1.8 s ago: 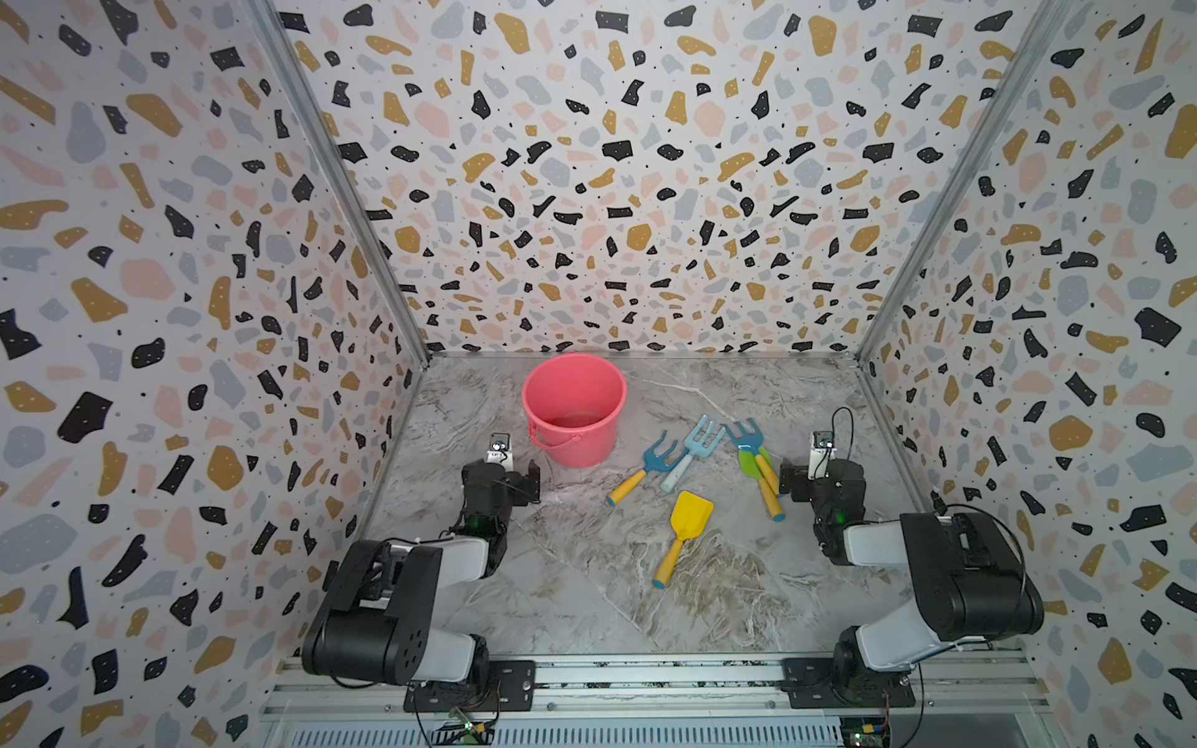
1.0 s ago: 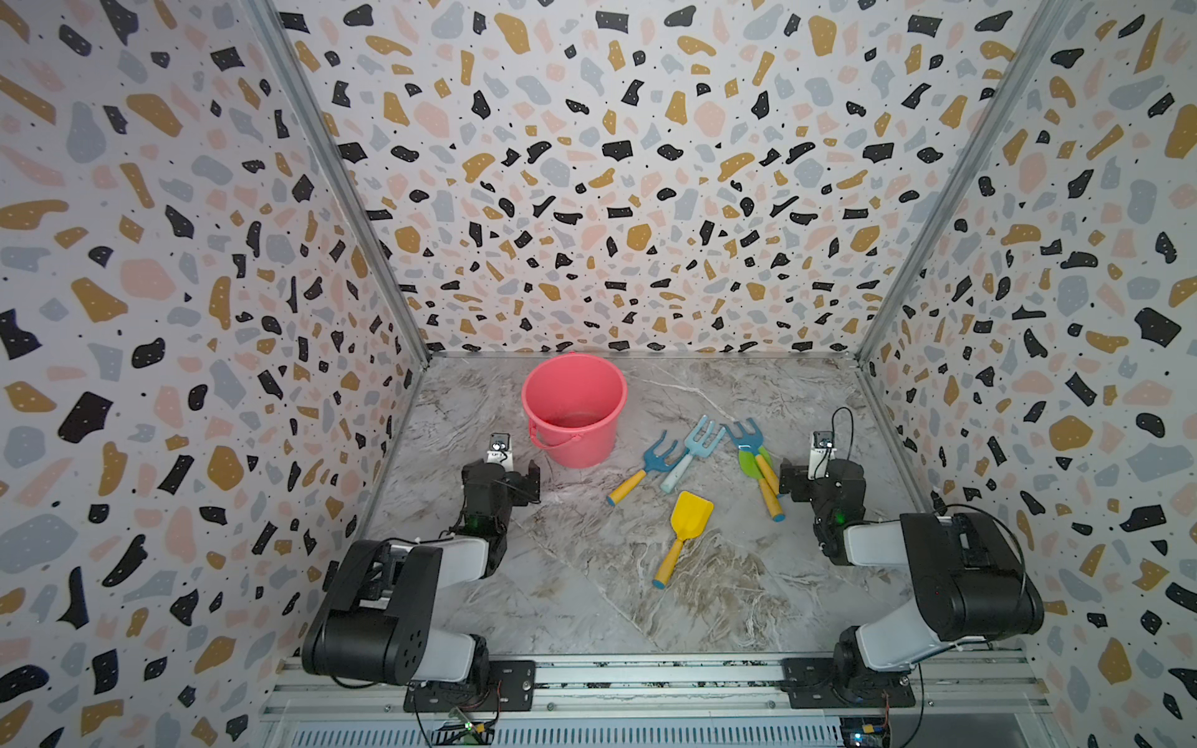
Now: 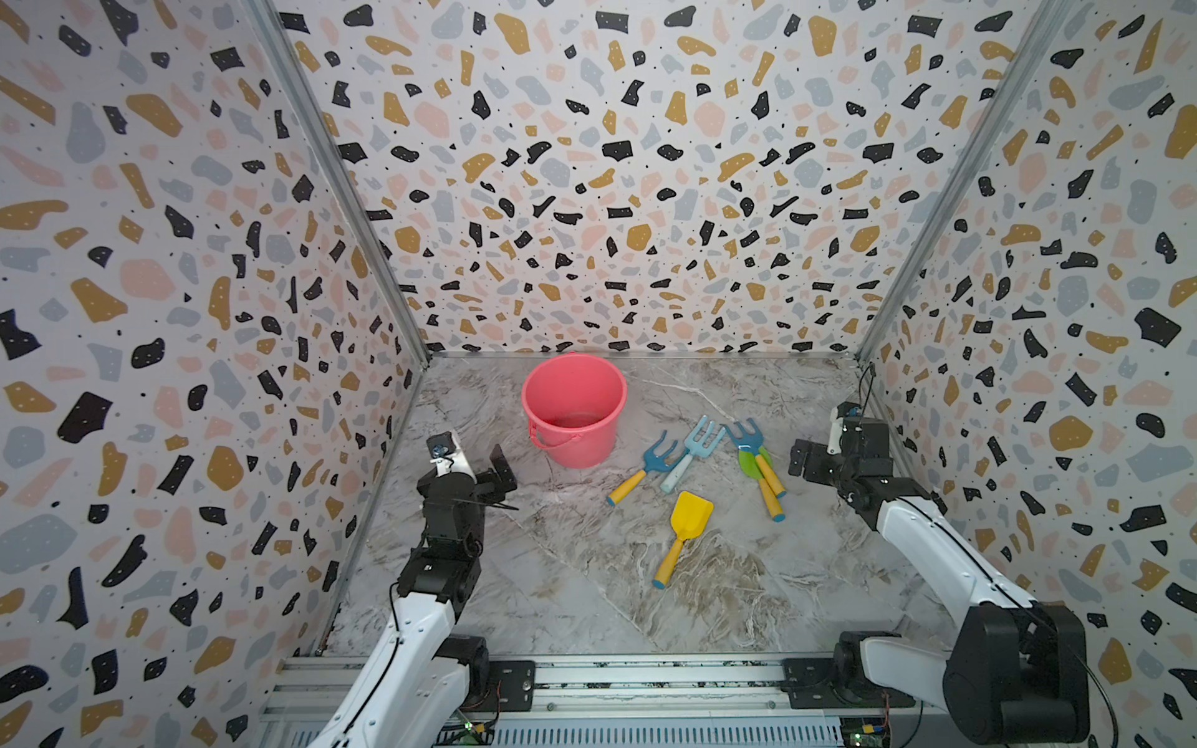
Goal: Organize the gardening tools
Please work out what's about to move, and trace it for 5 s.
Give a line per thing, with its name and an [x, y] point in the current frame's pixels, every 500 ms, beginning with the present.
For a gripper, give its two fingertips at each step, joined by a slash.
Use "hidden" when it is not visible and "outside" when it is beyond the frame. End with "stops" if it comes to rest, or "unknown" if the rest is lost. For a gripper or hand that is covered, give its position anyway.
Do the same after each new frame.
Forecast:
blue fork with yellow handle: [756, 454] [756, 454] [756, 454] [756, 454] [757, 453] [756, 447] [752, 433] [748, 420] [736, 411] [712, 408] [688, 408]
robot's left gripper: [445, 464]/[498, 448] [460, 489]/[507, 469] [466, 494]/[512, 474] [467, 496]/[513, 475] [467, 494]/[513, 472] [466, 491]/[511, 469] [465, 485]/[510, 462] [474, 472]/[519, 450] [493, 458]/[532, 435] [526, 440]/[558, 418] [576, 436]/[607, 418]
robot's right gripper: [793, 450]/[840, 461] [777, 479]/[815, 486] [769, 466]/[788, 468] [757, 469]/[774, 469] [760, 470]/[770, 470] [764, 463]/[774, 463] [769, 450]/[779, 450] [757, 441]/[767, 440] [735, 433]/[744, 431] [711, 432]/[720, 428] [690, 439]/[699, 434]

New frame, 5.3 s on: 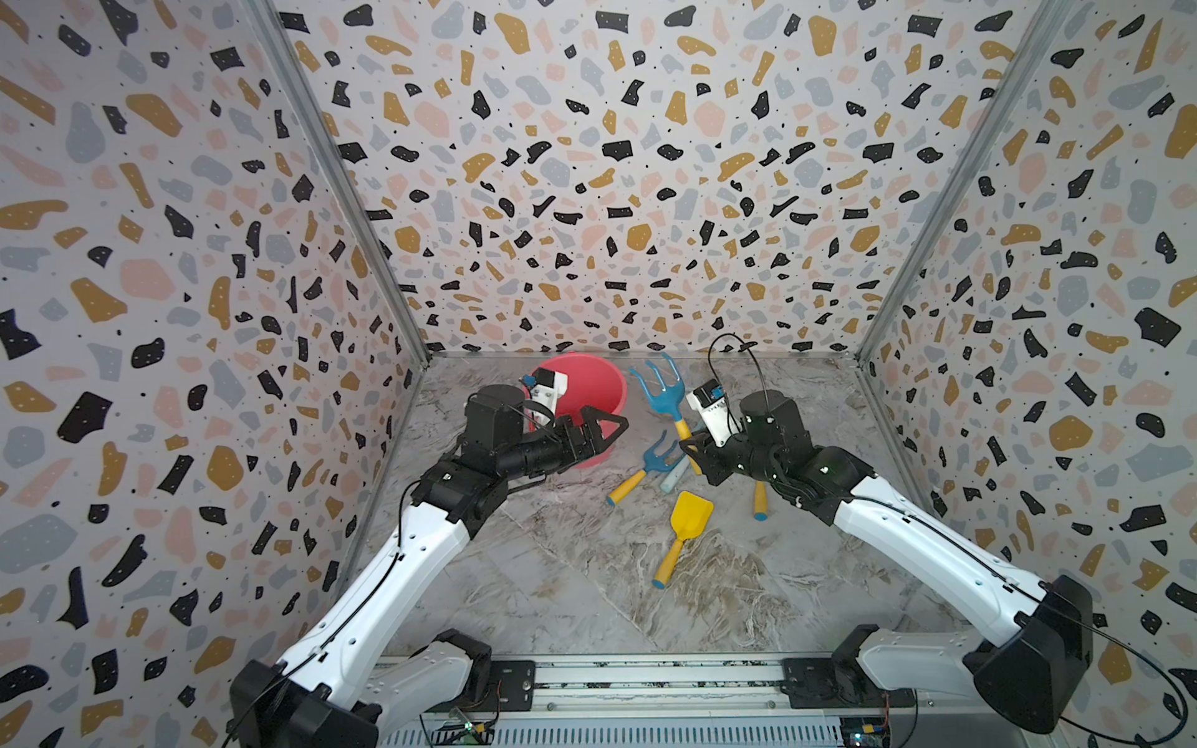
blue fork with yellow handle: [673, 411] [661, 416] [655, 417] [640, 408] [622, 397] [604, 386] [581, 349] [588, 364] [593, 377] [596, 386] [597, 393]
robot's left gripper: [596, 440]/[627, 424] [611, 416]/[634, 402] [621, 401]/[630, 396] [629, 391]/[631, 390] [629, 387]/[631, 387] [602, 372]/[605, 373] [577, 321]/[580, 321] [594, 343]/[597, 344] [602, 371]/[605, 371] [602, 385]/[606, 385] [600, 395]/[613, 396]
robot's right gripper: [681, 444]/[689, 438] [668, 454]/[676, 446] [662, 458]/[670, 450] [660, 455]/[668, 447] [659, 455]/[680, 435] [696, 440]/[747, 418] [740, 440]/[797, 433] [762, 456]/[818, 457] [767, 485]/[819, 488] [764, 498]/[808, 500] [760, 506]/[798, 508]

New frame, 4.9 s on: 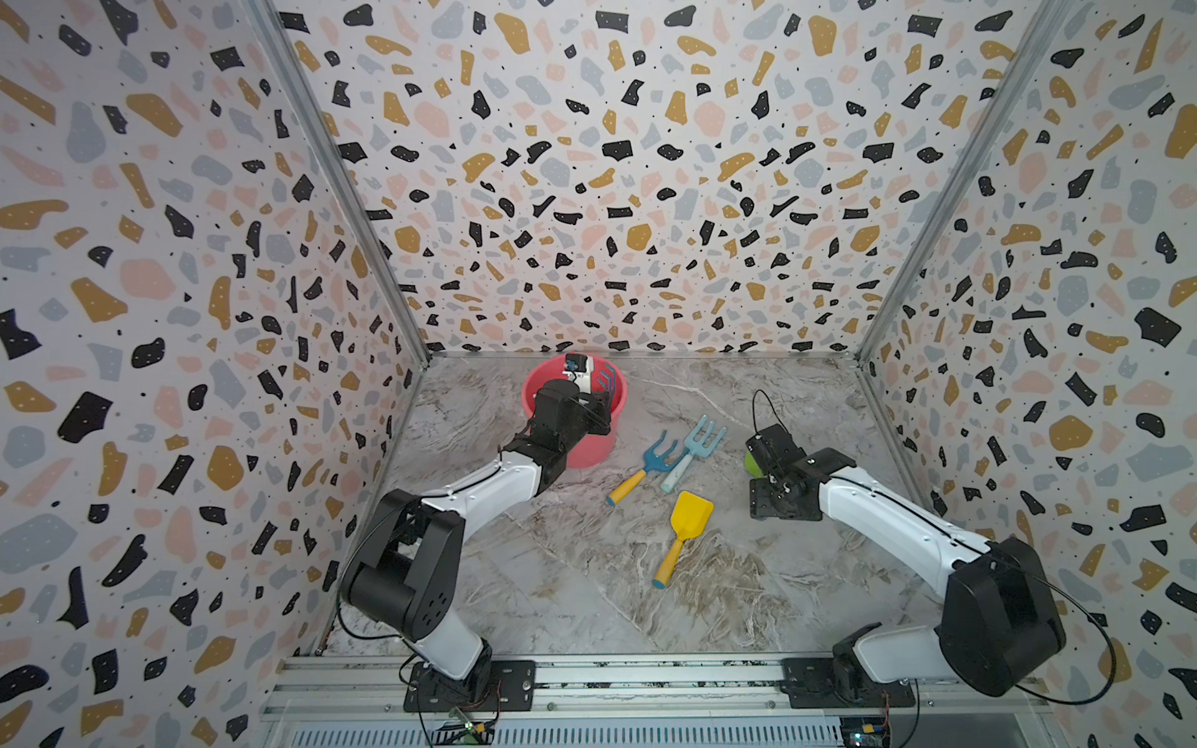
blue fork with yellow handle: [598, 393] [591, 394] [583, 396] [576, 397] [572, 398] [570, 398] [570, 398] [570, 398] hidden hidden hidden
green trowel with yellow handle: [761, 482] [761, 482] [761, 482] [760, 482] [756, 482] [751, 472] [740, 448] [709, 433] [685, 439] [670, 451] [666, 449]
robot's left gripper: [601, 394]/[610, 395] [589, 394]/[626, 398] [563, 381]/[610, 383] [546, 393]/[594, 389] [533, 408]/[582, 399] [524, 427]/[572, 412] [549, 442]/[592, 426] [608, 439]/[647, 428] [632, 433]/[670, 429] [641, 432]/[666, 430] [651, 431]/[653, 431]
robot's right gripper: [761, 504]/[799, 506] [759, 508]/[794, 510] [753, 505]/[785, 507] [751, 509]/[780, 511] [753, 510]/[767, 511] [749, 510]/[761, 511] [740, 492]/[752, 492] [710, 483]/[721, 480] [691, 494]/[700, 488] [681, 503]/[690, 496] [680, 499]/[689, 492]

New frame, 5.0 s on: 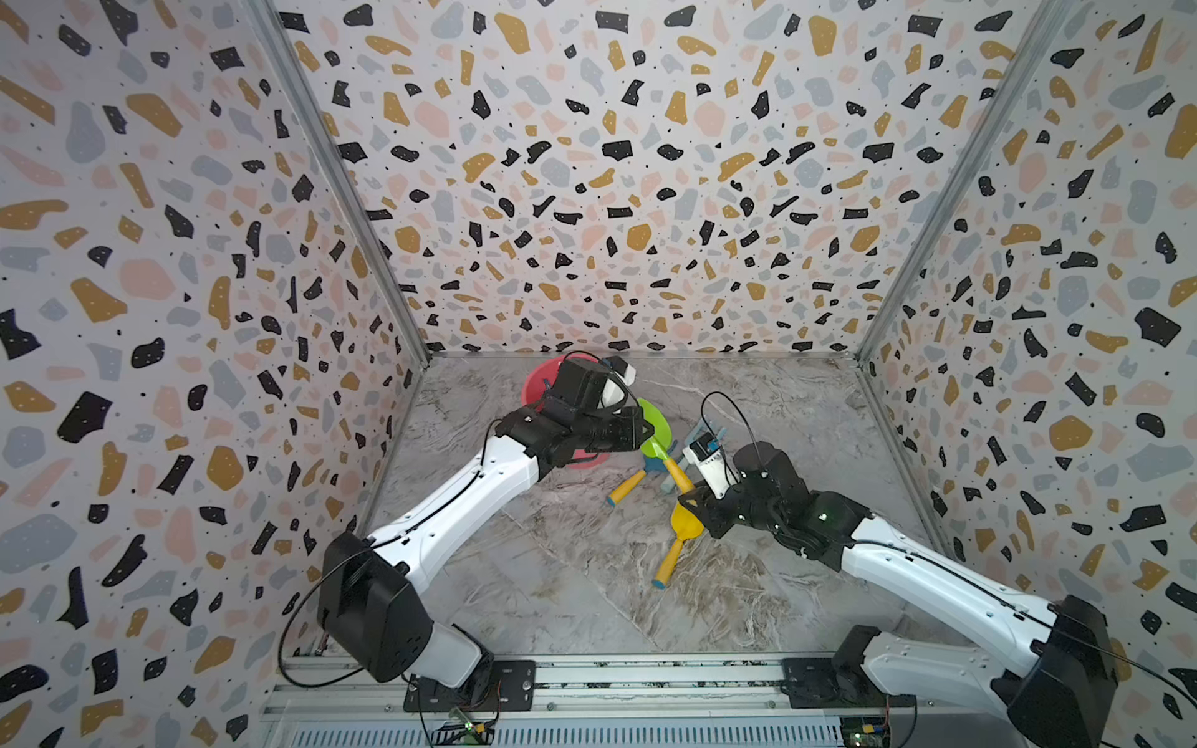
green trowel with yellow handle: [666, 449] [636, 422] [590, 380] [563, 361] [572, 385] [574, 404] stops
robot's left gripper: [651, 431]/[653, 431] [625, 406]/[627, 407] [554, 344]/[557, 344] [543, 336]/[546, 336] [558, 360]/[561, 360] [567, 377]/[579, 379] [555, 371]/[586, 375] [529, 366]/[581, 365] [527, 386]/[578, 380] [529, 395]/[579, 387] [531, 399]/[580, 390]
robot's right gripper: [680, 499]/[689, 492] [682, 497]/[723, 473] [704, 490]/[751, 474] [719, 485]/[770, 479] [717, 499]/[769, 497] [705, 524]/[752, 521] [686, 552]/[730, 544] [663, 553]/[705, 542] [668, 562]/[703, 552] [692, 581]/[715, 574] [692, 578]/[704, 573]

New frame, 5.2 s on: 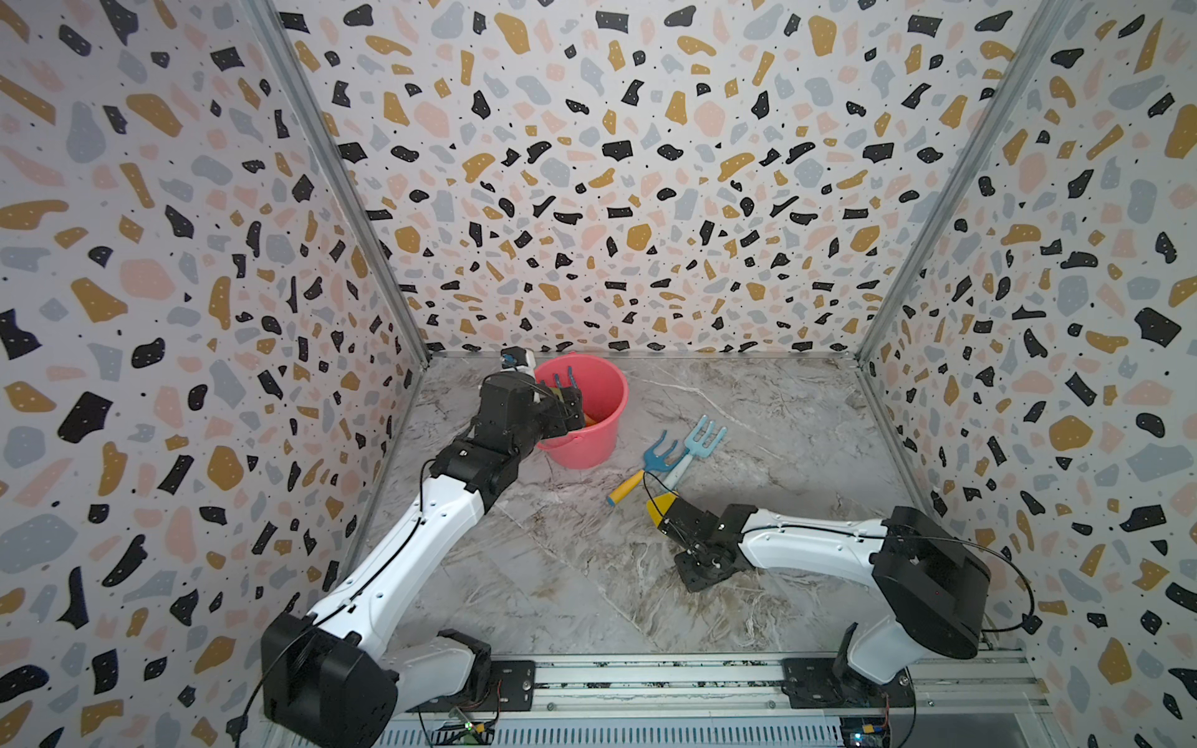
yellow shovel: [679, 531] [673, 507] [667, 483] [666, 474] [664, 466] [650, 436] [605, 390] [580, 370] [579, 372] [580, 379] [579, 386]
robot's left gripper: [530, 403]/[579, 394] [547, 424]/[593, 411] [608, 455]/[649, 448] [640, 462]/[660, 460] [648, 449]/[650, 449] [626, 416]/[628, 416] [575, 374]/[578, 374] [559, 347]/[562, 347] [565, 363]/[568, 363] [555, 365]/[580, 367] [530, 353]/[583, 353]
robot's right gripper: [692, 577]/[703, 572] [687, 558]/[697, 551] [677, 530]/[687, 523] [675, 526]/[685, 518] [672, 524]/[694, 510] [674, 520]/[714, 499] [691, 499]/[739, 487] [685, 489]/[728, 481] [676, 479]/[715, 473] stops

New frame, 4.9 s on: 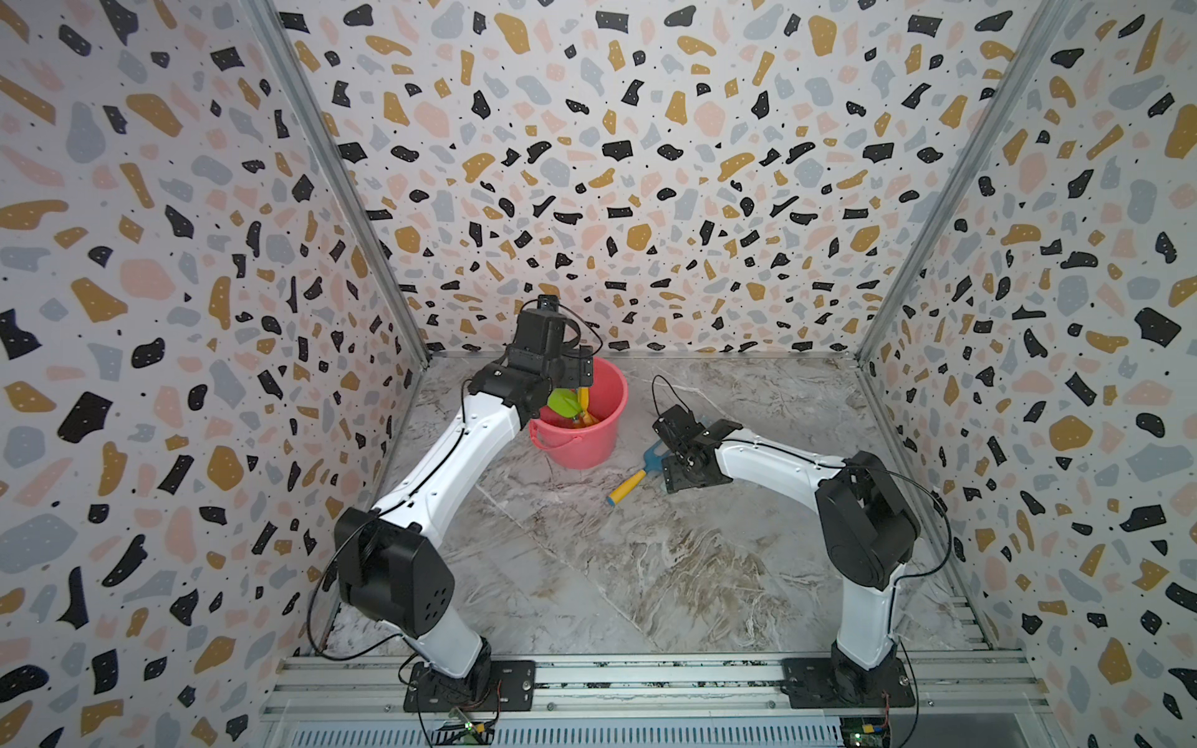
robot's left gripper: [534, 356]/[585, 357] [531, 382]/[583, 378] [531, 399]/[583, 393] [534, 397]/[586, 393] [539, 403]/[590, 398] [540, 405]/[590, 400] [540, 406]/[590, 400] [549, 409]/[597, 401] [567, 421]/[611, 409] [576, 412]/[616, 399] [591, 401]/[629, 389]
robot's right gripper: [675, 479]/[712, 473] [668, 469]/[706, 463] [667, 465]/[702, 460] [682, 476]/[710, 472] [697, 487]/[723, 482] [697, 488]/[716, 484] [703, 491]/[712, 489] [713, 492]/[724, 490] [716, 485]/[726, 483] [704, 481]/[715, 478] [698, 475]/[708, 472]

